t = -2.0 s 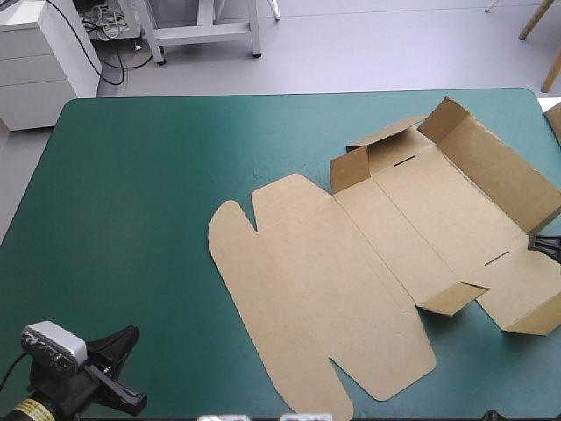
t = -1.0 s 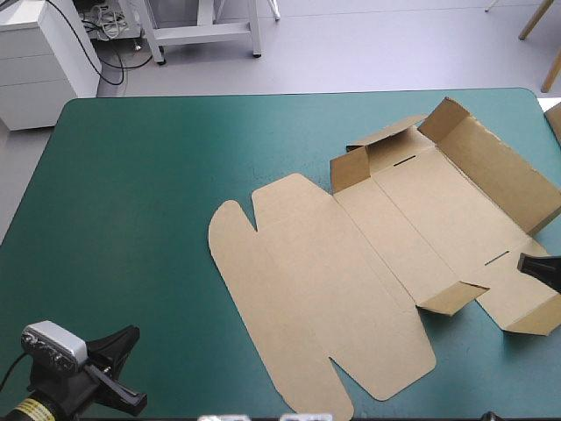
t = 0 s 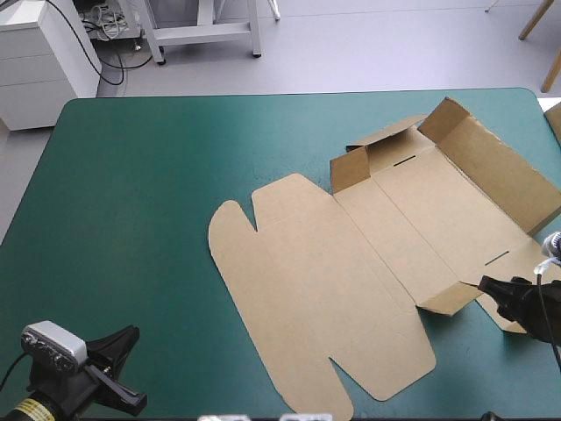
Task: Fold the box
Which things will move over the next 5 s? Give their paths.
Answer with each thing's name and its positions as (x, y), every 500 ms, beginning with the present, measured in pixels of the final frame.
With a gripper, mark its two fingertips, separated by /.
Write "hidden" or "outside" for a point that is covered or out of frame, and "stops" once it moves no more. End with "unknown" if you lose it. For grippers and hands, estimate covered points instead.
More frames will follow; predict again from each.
brown cardboard box: (389, 252) (389, 252) (389, 252) (389, 252) (389, 252) (373, 263) (373, 254) (362, 248) (326, 256) (291, 271) (289, 286)
right gripper: (486, 283)/(500, 309) (471, 289)/(486, 309) (462, 286)/(477, 304) (442, 281)/(459, 300) (429, 288)/(449, 304) (436, 287)/(443, 293) (452, 250)/(456, 253) (428, 211)/(433, 212) (368, 193)/(372, 192) (317, 195)/(320, 192) (293, 207)/(294, 203)

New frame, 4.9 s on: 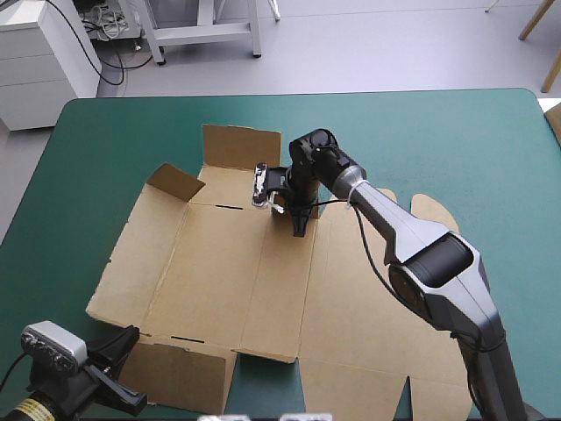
left gripper: (132, 326)/(138, 331) (132, 326)/(138, 331) (132, 326)/(138, 331) (132, 326)/(138, 331) (132, 326)/(138, 331) (129, 325)/(141, 331) (118, 319)/(152, 336) (115, 291)/(153, 307) (161, 263)/(179, 275) (153, 252)/(165, 266) (137, 242)/(145, 259)
right gripper: (293, 207)/(294, 203) (291, 203)/(293, 196) (304, 194)/(313, 178) (381, 207)/(407, 187) (427, 280)/(437, 272) (443, 327)/(447, 322) stops

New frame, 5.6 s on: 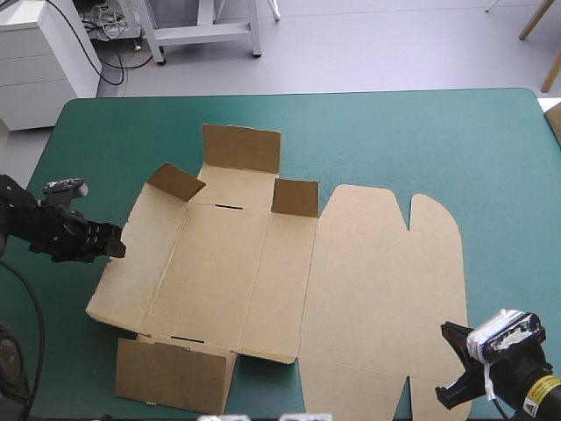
brown cardboard box: (289, 286) (291, 286) (293, 286) (277, 273) (282, 273) (299, 280) (307, 287) (311, 294) (313, 298) stops
left gripper: (119, 232)/(124, 251) (130, 250)/(136, 268) (141, 266)/(148, 282) (153, 212)/(158, 221) (183, 189)/(186, 194) (223, 182)/(224, 187) (244, 185)/(244, 190) (255, 193)/(255, 198) (260, 197)/(260, 203) stops
right gripper: (442, 328)/(446, 324) (445, 326)/(449, 321) (448, 324)/(452, 318) (448, 324)/(452, 318) (448, 324)/(452, 318) (448, 324)/(452, 318) (445, 325)/(456, 317) (441, 328)/(461, 314) (439, 305)/(461, 289) (442, 255)/(455, 241) (444, 205)/(450, 192)

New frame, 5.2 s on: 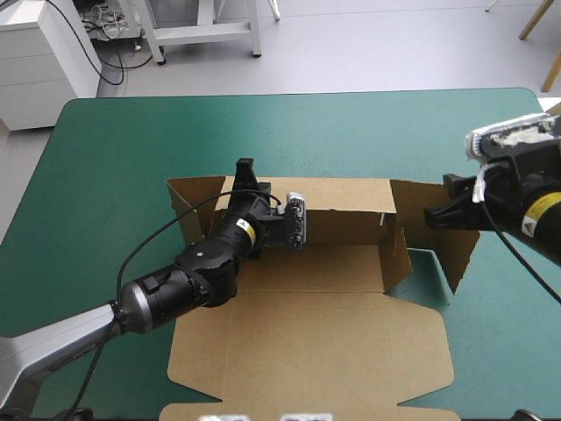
right gripper: (445, 189)/(448, 177) (423, 151)/(424, 137) (419, 156)/(417, 125) (395, 168)/(396, 145) (398, 177)/(399, 154) (405, 199)/(406, 175) (405, 218)/(405, 194) (399, 233)/(399, 210) (393, 248)/(393, 226) (381, 257)/(384, 235) (370, 253)/(380, 236)

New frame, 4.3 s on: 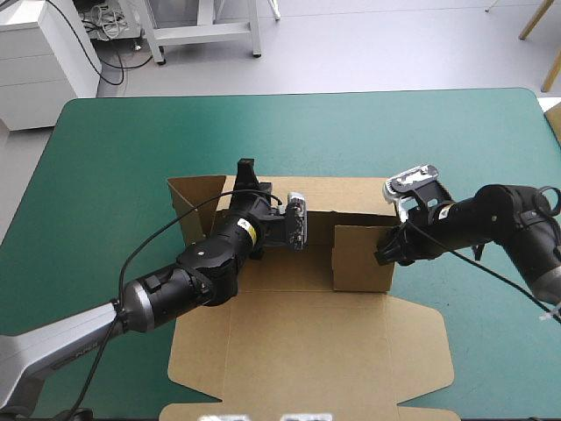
brown cardboard box: (306, 301) (306, 301) (306, 301) (300, 300) (299, 298) (313, 294) (334, 285) (338, 287) stops
left gripper: (261, 197)/(261, 203) (261, 197)/(261, 203) (261, 197)/(261, 203) (273, 189)/(269, 213) (283, 214)/(278, 240) (271, 196)/(274, 226) (215, 153)/(232, 175) (162, 216)/(181, 228) (144, 289)/(153, 296) (143, 312)/(149, 316) (147, 316)/(152, 320)
right gripper: (387, 258)/(387, 235) (372, 255)/(381, 235) (370, 249)/(380, 240) (365, 241)/(374, 237) (363, 235)/(370, 231) (374, 222)/(382, 218) (386, 190)/(394, 188) (382, 183)/(389, 181) (380, 187)/(388, 185) (382, 188)/(393, 184) (384, 189)/(400, 183)

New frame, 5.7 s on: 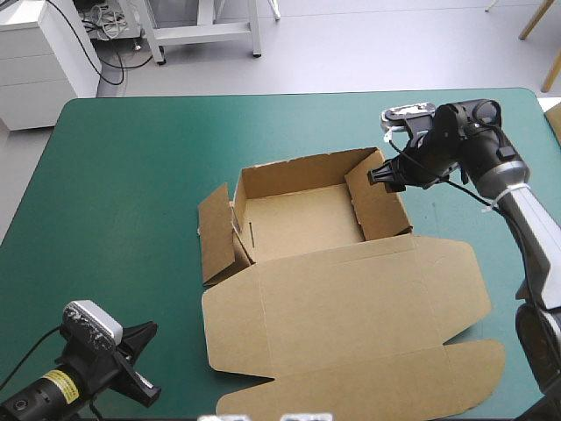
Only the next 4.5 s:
brown cardboard box: (339, 290) (339, 290) (348, 271) (360, 243) (375, 234) stops
left gripper: (152, 322)/(157, 326) (152, 322)/(157, 326) (151, 322)/(157, 326) (151, 321)/(158, 326) (146, 306)/(175, 325) (147, 256)/(178, 270) (145, 221)/(163, 231) (164, 202)/(174, 210) (201, 197)/(204, 203) (216, 193)/(217, 200)
right gripper: (387, 190)/(409, 182) (385, 208)/(400, 203) (405, 193)/(414, 190) (432, 167)/(441, 165) (460, 162)/(469, 160) (460, 162)/(469, 161) (460, 163)/(468, 161) (459, 163)/(468, 161) (456, 163)/(465, 161) (453, 163)/(462, 161)

